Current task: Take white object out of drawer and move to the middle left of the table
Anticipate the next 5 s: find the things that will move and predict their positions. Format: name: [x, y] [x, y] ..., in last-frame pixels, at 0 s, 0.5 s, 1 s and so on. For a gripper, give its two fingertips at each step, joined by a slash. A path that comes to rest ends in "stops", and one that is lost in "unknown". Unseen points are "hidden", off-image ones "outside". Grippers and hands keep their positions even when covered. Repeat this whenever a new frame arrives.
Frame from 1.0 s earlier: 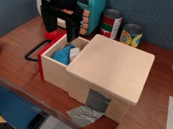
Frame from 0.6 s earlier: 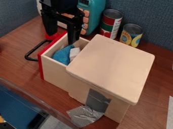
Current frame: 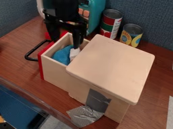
white and orange toy sushi: [75, 54] [75, 54] [75, 54] [75, 54] [75, 54] [75, 54] [73, 54] [70, 52] [70, 40] [48, 21] [32, 17]
black robot gripper: [55, 41]/[76, 48] [59, 45]/[81, 50] [58, 45]/[80, 48] [56, 44]/[78, 45] [57, 47]/[79, 47] [59, 50]/[81, 50] [61, 53]/[80, 53] [62, 52]/[76, 52] [62, 39]/[75, 39] [39, 19]/[52, 20] [24, 15]/[36, 17]

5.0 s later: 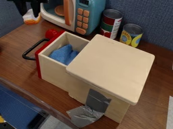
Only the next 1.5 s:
white and orange toy sushi: [32, 17] [31, 24] [31, 32] [30, 40]
black robot gripper: [24, 15]/[36, 17] [23, 21]/[37, 23] [22, 27]/[39, 29] [21, 34]/[40, 36]

